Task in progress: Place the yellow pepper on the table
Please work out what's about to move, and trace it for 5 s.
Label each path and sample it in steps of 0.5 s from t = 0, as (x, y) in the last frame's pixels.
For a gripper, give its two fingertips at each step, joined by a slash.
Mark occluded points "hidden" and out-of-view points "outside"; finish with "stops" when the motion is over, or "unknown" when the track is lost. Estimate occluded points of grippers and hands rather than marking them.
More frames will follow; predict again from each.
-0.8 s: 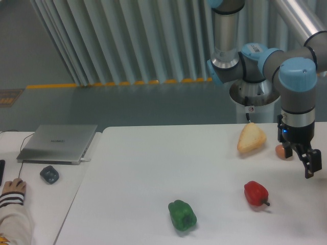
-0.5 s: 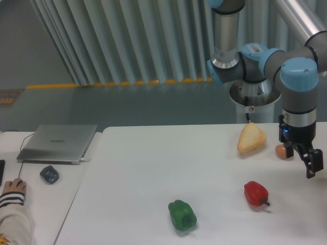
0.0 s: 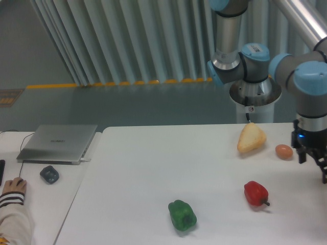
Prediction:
gripper: (326, 180)/(303, 163) outside outside outside outside outside outside outside outside outside outside

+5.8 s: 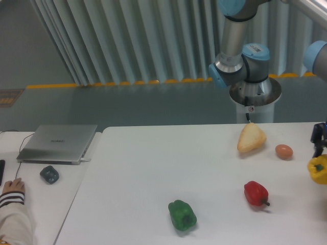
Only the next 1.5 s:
yellow bell pepper: (320, 170) (293, 171) (286, 178) (286, 181)
gripper: outside/(321, 161) (305, 176)/(293, 164) (296, 182)/(284, 170) (297, 187)/(283, 171)

